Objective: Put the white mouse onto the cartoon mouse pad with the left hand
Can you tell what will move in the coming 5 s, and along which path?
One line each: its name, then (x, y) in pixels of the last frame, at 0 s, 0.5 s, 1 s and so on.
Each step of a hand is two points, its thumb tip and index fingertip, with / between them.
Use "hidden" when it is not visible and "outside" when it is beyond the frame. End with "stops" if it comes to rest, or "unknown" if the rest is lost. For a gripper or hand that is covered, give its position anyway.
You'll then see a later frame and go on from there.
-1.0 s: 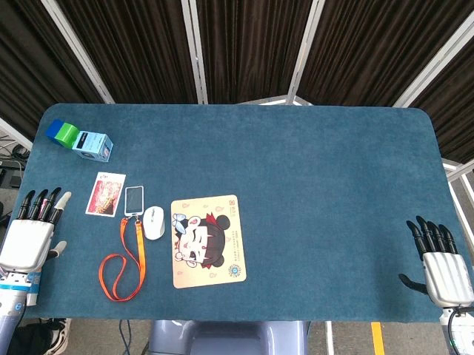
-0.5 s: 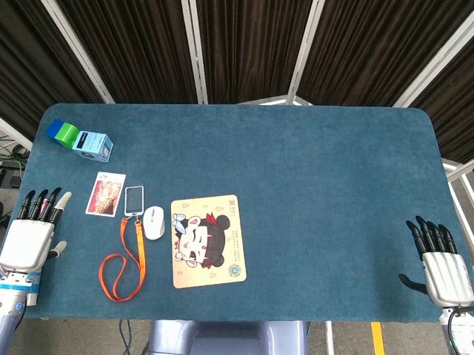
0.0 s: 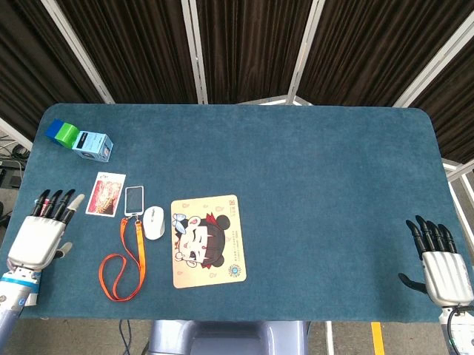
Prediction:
white computer mouse: (153, 223) (153, 223) (153, 223) (153, 223) (153, 223) (157, 223) (174, 227) (198, 234) (208, 237) stops
left robot hand: (70, 245)/(82, 196) (104, 227)/(127, 202) (136, 225)/(154, 212) (146, 227)/(165, 214) (148, 228)/(170, 215) (151, 229)/(174, 216) (168, 231)/(192, 220) (192, 238)/(216, 230) (201, 241)/(228, 234) (197, 238)/(229, 225) (164, 228)/(190, 199)

